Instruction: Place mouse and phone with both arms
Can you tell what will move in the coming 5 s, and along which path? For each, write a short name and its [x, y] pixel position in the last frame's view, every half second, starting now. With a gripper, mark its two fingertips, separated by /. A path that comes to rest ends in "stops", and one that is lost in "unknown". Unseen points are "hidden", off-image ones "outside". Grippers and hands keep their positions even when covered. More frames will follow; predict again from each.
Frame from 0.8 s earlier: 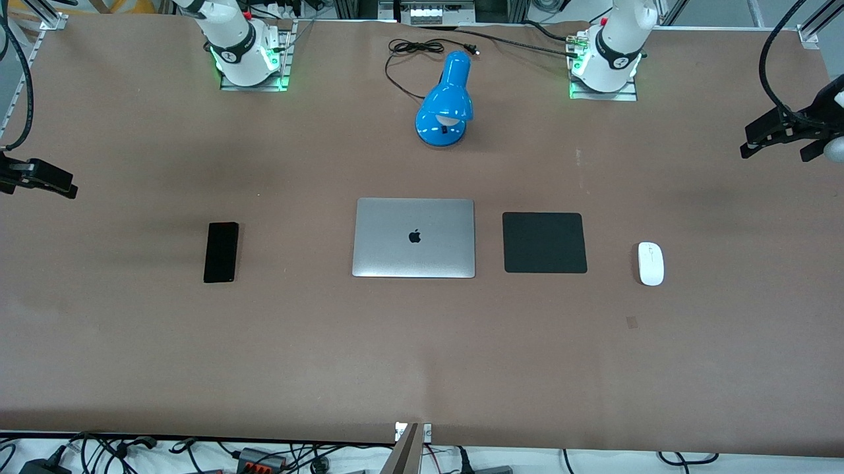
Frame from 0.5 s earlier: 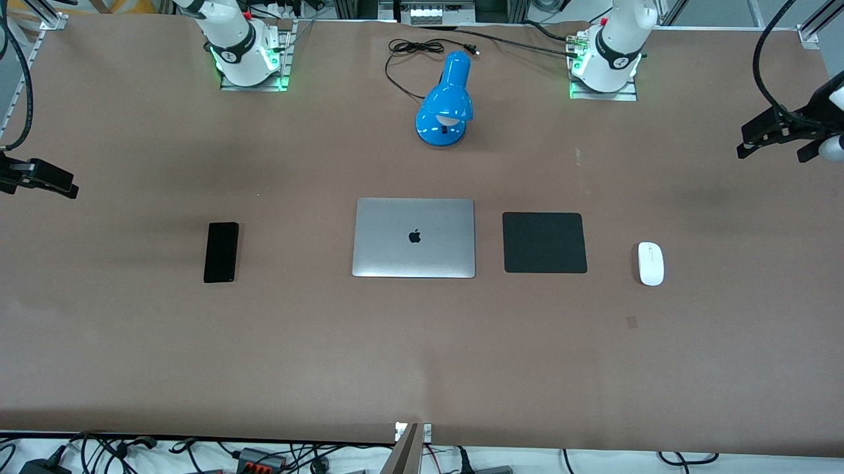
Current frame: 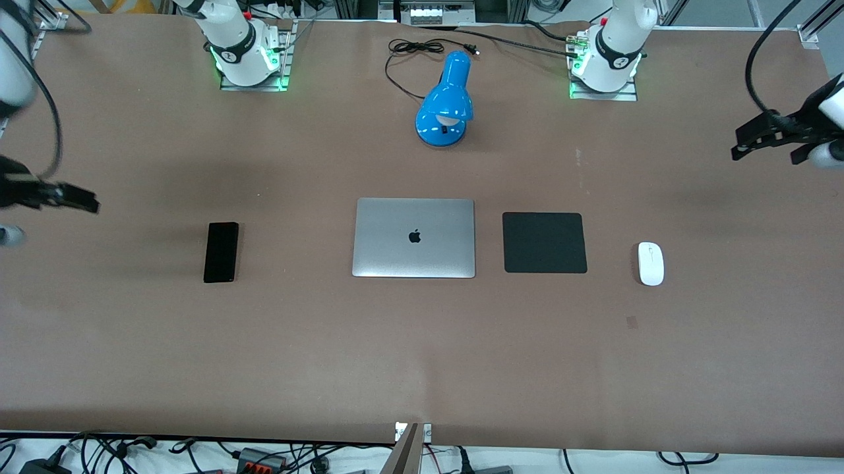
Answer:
black phone: [222, 252] [222, 252] [222, 252] [222, 252] [222, 252] [222, 252] [222, 252] [223, 255] [274, 262] [304, 260] [311, 259]
white computer mouse: [650, 263] [650, 263] [650, 263] [650, 263] [650, 263] [636, 259] [618, 253] [568, 244] [552, 242] stops
robot's left gripper: [735, 156]/[789, 160] [700, 186]/[746, 189] [658, 252]/[696, 254] [635, 263]/[670, 267] [634, 263]/[667, 267] [639, 267]/[661, 270] [618, 256]/[642, 258] [545, 244]/[568, 242] [543, 243]/[564, 242] [537, 243]/[569, 242] [553, 243]/[589, 243]
robot's right gripper: [42, 204]/[94, 207] [130, 251]/[172, 251] [186, 259]/[222, 260] [202, 255]/[236, 255] [199, 252]/[233, 253] [201, 252]/[235, 252] [205, 250]/[238, 251] [209, 251]/[236, 252] [259, 262]/[287, 263] [292, 257]/[320, 259] [301, 256]/[333, 258]

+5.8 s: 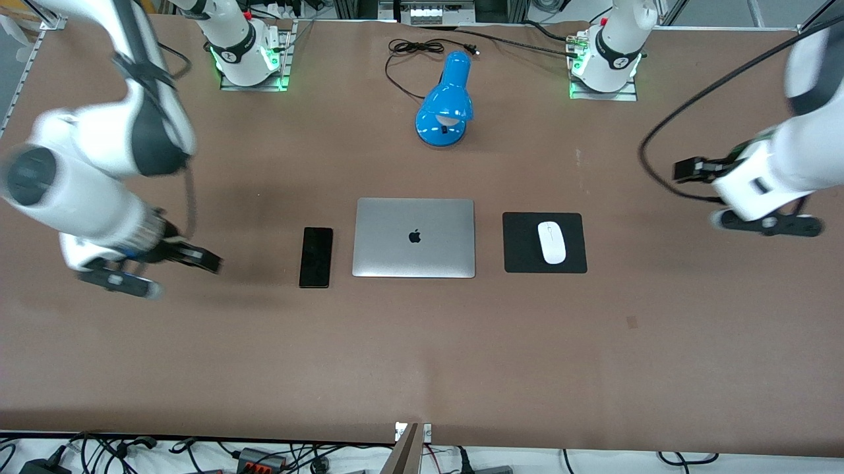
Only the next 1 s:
robot's left gripper: [681, 177]/[734, 181] [731, 140]/[789, 141] [712, 147]/[763, 146]
robot's right gripper: [174, 256]/[213, 267] [31, 193]/[78, 201] [0, 197]/[52, 203]

